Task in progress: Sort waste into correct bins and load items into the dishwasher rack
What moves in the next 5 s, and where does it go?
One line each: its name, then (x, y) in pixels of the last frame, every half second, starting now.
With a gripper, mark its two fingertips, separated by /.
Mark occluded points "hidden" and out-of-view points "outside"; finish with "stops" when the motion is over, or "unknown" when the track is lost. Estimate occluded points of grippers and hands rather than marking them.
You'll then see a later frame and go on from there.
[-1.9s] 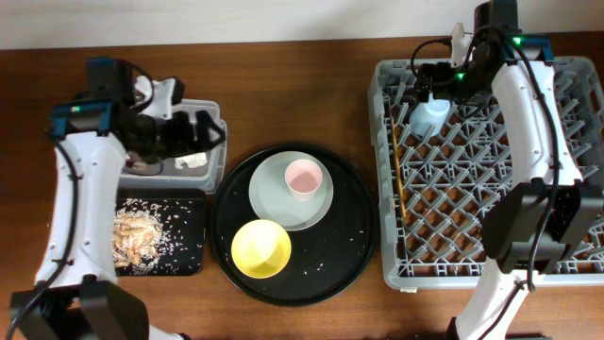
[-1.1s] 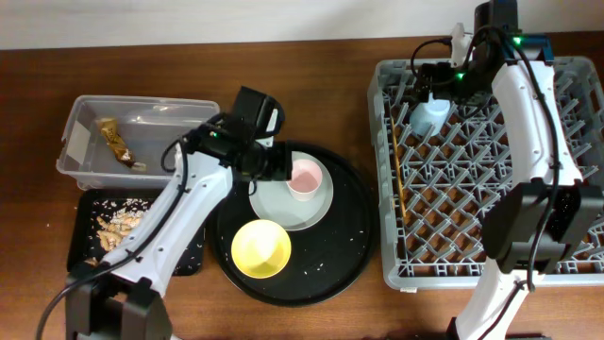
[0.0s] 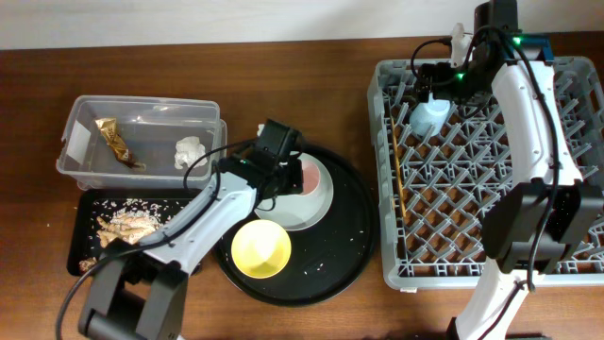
pink cup: (304, 178) (249, 135) (254, 137) (262, 145) (266, 150) (261, 156) (413, 113) (432, 147) (429, 155) stops
robot's left gripper: (289, 178)/(289, 178) (230, 135)/(230, 135) (238, 132)/(238, 132) (252, 146)/(252, 146) (253, 147)/(253, 147) (254, 159)/(256, 159) (204, 153)/(220, 144) (195, 164)/(214, 153) (172, 171)/(197, 156) (124, 187)/(157, 158) (124, 187)/(157, 158)
robot's right gripper: (413, 93)/(455, 97) (404, 97)/(443, 105) (292, 158)/(287, 148) (299, 175)/(292, 134) (278, 175)/(272, 149) (276, 171)/(271, 148) (409, 118)/(435, 116) (423, 146)/(452, 146) (354, 148)/(388, 145) (229, 270)/(245, 246) (234, 274)/(244, 258)

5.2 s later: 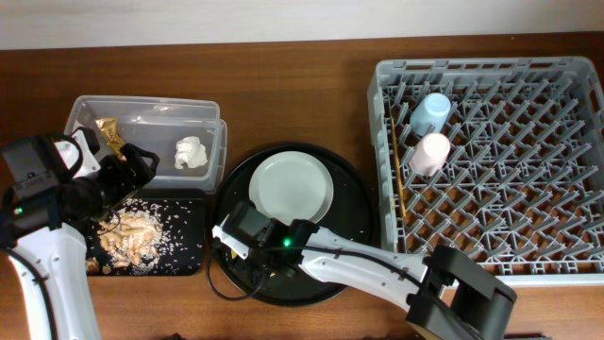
yellow bowl: (259, 249) (330, 185) (402, 121) (455, 78) (468, 76) (481, 93) (493, 114) (498, 123) (498, 123) (492, 123) (489, 121)
robot's right gripper: (236, 272)/(246, 257) (248, 275)/(252, 269) (307, 162)/(307, 162) (481, 96)/(481, 96) (499, 75)/(499, 75) (492, 98)/(492, 98) (519, 108)/(518, 109) (566, 37)/(564, 39) (537, 85)/(542, 89) (487, 115)/(492, 117) (392, 108)/(400, 107)

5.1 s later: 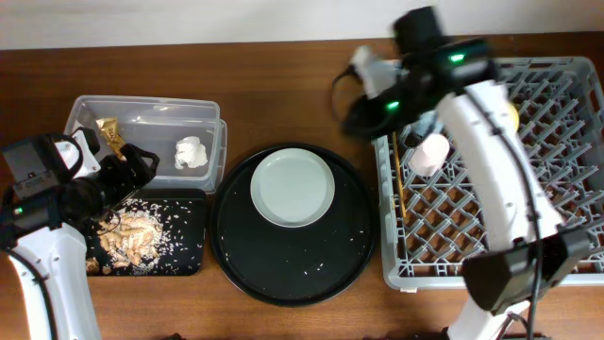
pale grey plate: (293, 188) (293, 188) (293, 188) (309, 177) (407, 172) (498, 169) (491, 166) stops
robot's right gripper: (346, 131)/(358, 126) (316, 171)/(336, 166) (326, 190)/(335, 188) (332, 169)/(333, 169) (491, 148)/(491, 148) (536, 142)/(536, 142) (479, 136)/(516, 123) (370, 116)/(414, 95) (368, 116)/(412, 96) (474, 215)/(554, 183) (428, 198)/(482, 189)

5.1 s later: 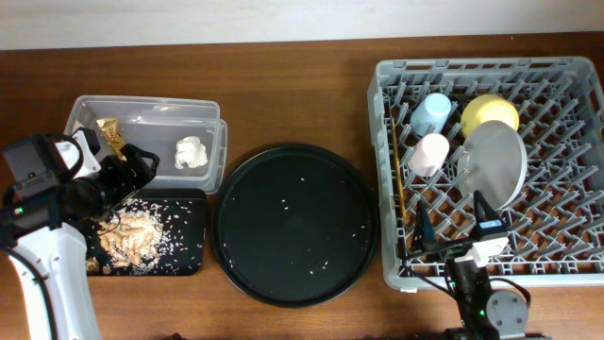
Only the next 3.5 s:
robot's left gripper: (124, 188)/(157, 159) (124, 188)/(157, 159) (124, 188)/(157, 159) (181, 214)/(227, 216) (165, 200)/(213, 205) (158, 215)/(209, 215) stops

